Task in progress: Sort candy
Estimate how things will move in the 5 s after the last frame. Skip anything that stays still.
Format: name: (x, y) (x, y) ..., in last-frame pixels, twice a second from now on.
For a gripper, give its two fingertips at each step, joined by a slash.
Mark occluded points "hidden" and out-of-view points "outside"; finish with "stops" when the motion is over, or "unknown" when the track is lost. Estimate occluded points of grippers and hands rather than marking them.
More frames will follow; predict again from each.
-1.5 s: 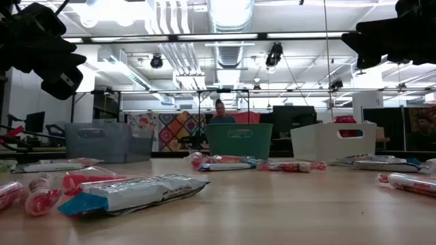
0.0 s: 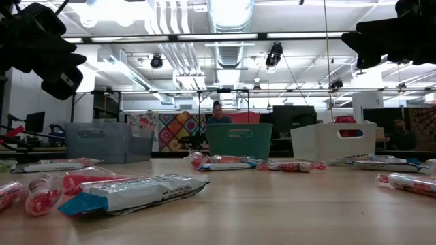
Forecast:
silver candy bar with blue ends: (49, 167) (49, 167) (49, 167) (49, 167) (49, 167) (49, 167) (49, 167) (50, 167) (60, 167) (70, 170) (73, 171)
robot's left gripper: (83, 60)/(76, 53) (97, 44)/(91, 37) (109, 33)/(104, 26) (139, 13)/(137, 5) (83, 97)/(85, 92) (43, 126)/(49, 125) (50, 153)/(56, 161) (51, 161)/(54, 167) (61, 161)/(61, 161) (79, 139)/(79, 139) (94, 140)/(91, 139)
robot's right gripper: (354, 37)/(341, 46) (353, 38)/(340, 46) (350, 28)/(339, 43) (351, 13)/(340, 34) (351, 13)/(340, 34) (351, 14)/(340, 36) (350, 19)/(339, 40) (350, 21)/(339, 42) (350, 21)/(339, 42) (350, 21)/(339, 42) (349, 25)/(339, 46)

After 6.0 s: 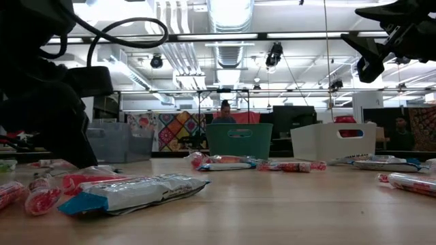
silver candy bar with blue ends: (76, 171) (87, 170) (104, 140) (109, 165) (111, 170) (111, 170) (113, 156) (116, 132) (119, 109) (110, 103) (100, 118)
robot's left gripper: (95, 168)/(95, 171) (100, 164)/(100, 164) (118, 119)/(118, 119) (120, 113)/(119, 111) (115, 131)/(111, 129) (106, 171)/(106, 176) (102, 173)/(102, 174) (112, 113)/(112, 113) (122, 101)/(122, 101) (109, 83)/(109, 83) (108, 98)/(109, 98)

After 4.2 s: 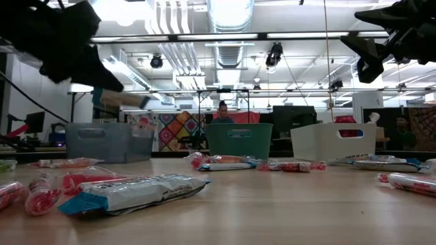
silver candy bar with blue ends: (121, 99) (102, 106) (102, 130) (106, 159) stops
candy roll with red ends: (292, 166) (292, 166) (292, 166) (292, 166) (292, 166) (292, 166) (292, 166) (292, 166) (288, 161) (258, 90) (227, 15)
robot's left gripper: (121, 86)/(121, 86) (104, 98)/(104, 98) (113, 92)/(115, 92) (143, 36)/(142, 33) (134, 53)/(133, 49) (130, 57)/(128, 54) (129, 59)/(128, 56) (130, 58)/(128, 56) (130, 58)/(128, 55) stops
robot's right gripper: (351, 27)/(339, 47) (351, 27)/(339, 47) (351, 27)/(339, 47) (338, 39)/(333, 59) (320, 74)/(325, 91) (305, 91)/(313, 103) (293, 134)/(298, 139) (298, 176)/(301, 173) (299, 170)/(300, 169) (228, 72)/(228, 74) (224, 0)/(224, 3)

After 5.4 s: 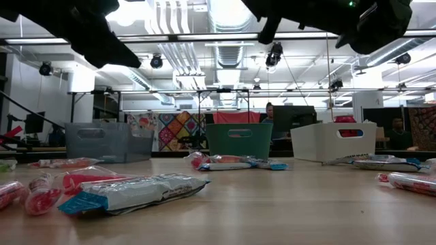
candy roll with red ends: hidden hidden hidden (230, 21) (243, 75) (248, 106) hidden hidden hidden hidden hidden
robot's left gripper: (138, 65)/(137, 62) (141, 74)/(140, 72) (142, 73)/(141, 72) (141, 74)/(141, 72) (142, 72)/(141, 70) (143, 72)/(142, 70) (143, 71)/(142, 69) (95, 96)/(95, 93) (72, 137)/(74, 137) (64, 153)/(68, 157) (64, 161)/(67, 166)
robot's right gripper: outside outside outside (229, 34)/(230, 36) (248, 95)/(250, 95) (242, 92)/(245, 93) (235, 88)/(247, 92) (220, 45)/(227, 60) (226, 46)/(231, 60) stops

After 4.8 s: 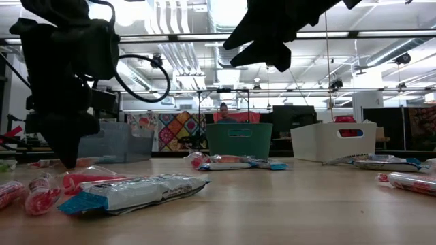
orange candy in clear wrapper: (76, 163) (77, 156) (118, 77) (153, 52) (175, 45) (187, 53) (223, 75) (276, 103) (319, 125) hidden hidden
robot's left gripper: (64, 159)/(68, 166) (66, 157)/(67, 157) (109, 73)/(109, 73) (141, 58)/(141, 58) (166, 50)/(166, 50) (173, 48)/(172, 47) (172, 73)/(171, 70) (169, 79)/(169, 77) (166, 84)/(166, 82) (160, 90)/(163, 84) (169, 111)/(175, 104)
robot's right gripper: (227, 47)/(232, 62) (228, 46)/(233, 61) (221, 23)/(222, 38) (185, 22)/(188, 34) (184, 28)/(187, 39) (187, 32)/(187, 33) (234, 67)/(234, 67) (316, 110)/(316, 110) (313, 120)/(318, 119) (294, 98)/(304, 99) (285, 81)/(293, 84)

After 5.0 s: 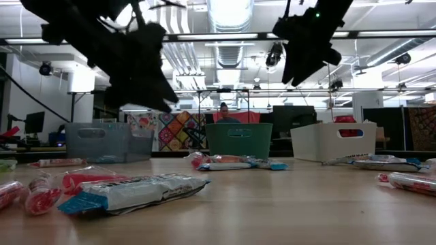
red candy roll in clear wrapper: (196, 161) (196, 161) (196, 161) (195, 161) (197, 123) (222, 78) (223, 92) (233, 85) (243, 70) (248, 59) (251, 52)
robot's left gripper: (169, 111)/(175, 104) (191, 136)/(200, 132) (190, 156)/(199, 155) (192, 159)/(193, 158) (192, 118)/(192, 118) (221, 81)/(221, 81) (222, 97)/(222, 97) (232, 85)/(232, 85) (242, 69)/(242, 69) (249, 54)/(249, 54) (250, 50)/(250, 50)
robot's right gripper: (285, 81)/(293, 84) (286, 80)/(292, 82) (286, 80)/(292, 82) (286, 81)/(292, 82) (289, 86)/(294, 87) (279, 84)/(282, 87) (292, 94)/(293, 95) (273, 59)/(277, 64) (253, 44)/(256, 53) (253, 45)/(257, 53) (252, 41)/(255, 50)

